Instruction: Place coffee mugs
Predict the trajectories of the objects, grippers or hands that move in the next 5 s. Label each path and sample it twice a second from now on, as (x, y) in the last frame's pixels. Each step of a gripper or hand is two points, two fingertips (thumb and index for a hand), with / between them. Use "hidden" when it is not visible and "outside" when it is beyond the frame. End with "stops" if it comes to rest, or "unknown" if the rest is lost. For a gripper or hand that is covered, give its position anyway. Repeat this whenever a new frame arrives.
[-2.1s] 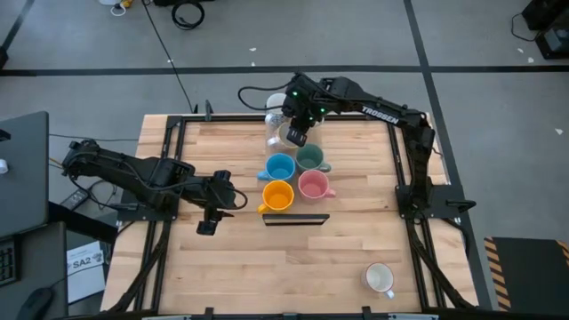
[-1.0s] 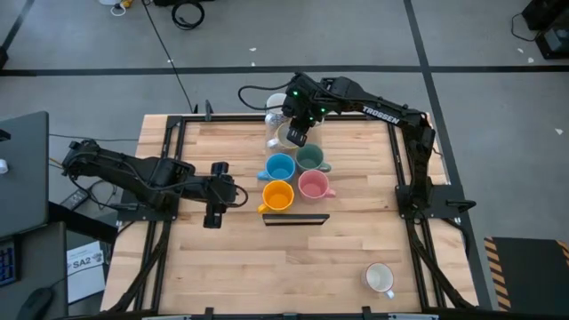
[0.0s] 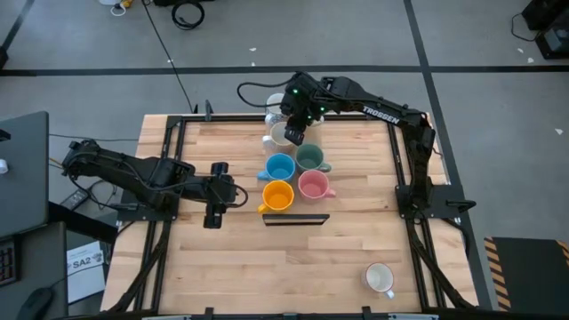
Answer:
white mug with grey pattern: (378, 278) (378, 278) (378, 278) (378, 278) (378, 278) (378, 278) (378, 278) (378, 278) (378, 273) (373, 246) (364, 193)
robot's right gripper: (285, 130)/(288, 124) (287, 119)/(289, 113) (317, 160)/(320, 154) (347, 237)/(351, 230) (383, 264)/(389, 259) (392, 271)/(398, 266) (389, 273)/(395, 268) (388, 273)/(393, 268) (387, 269)/(388, 268) (384, 243)/(386, 242) (376, 187)/(377, 186)

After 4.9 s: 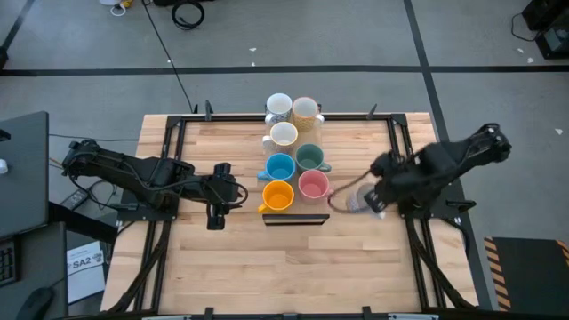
white mug with grey pattern: (365, 200) (361, 163) (346, 144) (332, 129) (325, 131) (319, 132) (316, 133) (314, 134) stops
robot's right gripper: (377, 195)/(378, 194) (371, 156)/(372, 155) (351, 136)/(352, 135) (338, 118)/(339, 117) (328, 126)/(329, 125) (321, 125)/(322, 123) (318, 124)/(319, 123) (315, 127)/(316, 125) (315, 127)/(316, 125) (311, 127)/(312, 124) (310, 127)/(313, 122)

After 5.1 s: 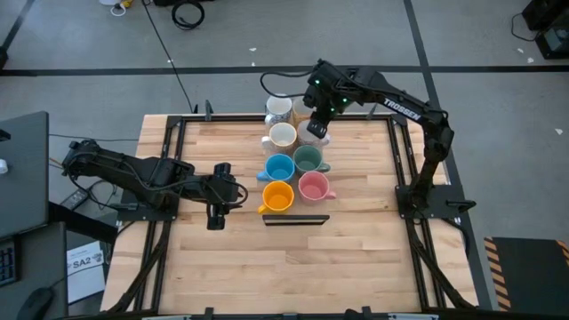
robot's left gripper: (243, 197)/(242, 206) (243, 197)/(242, 206) (244, 186)/(244, 196) (223, 178)/(222, 188) (213, 173)/(213, 183) (215, 176)/(216, 185) (220, 172)/(222, 180) (221, 175)/(222, 183) (221, 175)/(222, 183) (221, 175)/(222, 183) (222, 181)/(223, 190)
robot's right gripper: (310, 125)/(312, 121) (308, 117)/(310, 113) (315, 115)/(317, 109) (332, 138)/(333, 131) (351, 149)/(351, 144) (356, 157)/(357, 151) (358, 163)/(358, 158) (359, 166)/(359, 161) (354, 169)/(354, 164) stops

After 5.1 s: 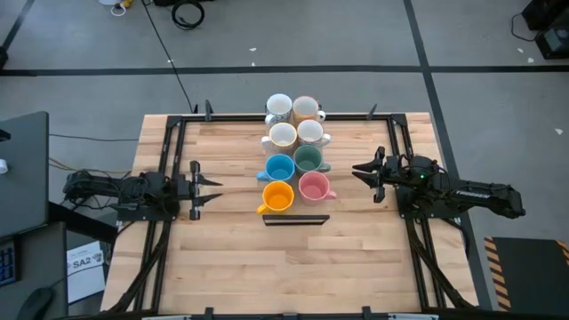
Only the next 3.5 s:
human hand: outside outside outside outside outside (7, 318)/(23, 299) (16, 317)/(37, 294) (16, 317)/(36, 296)

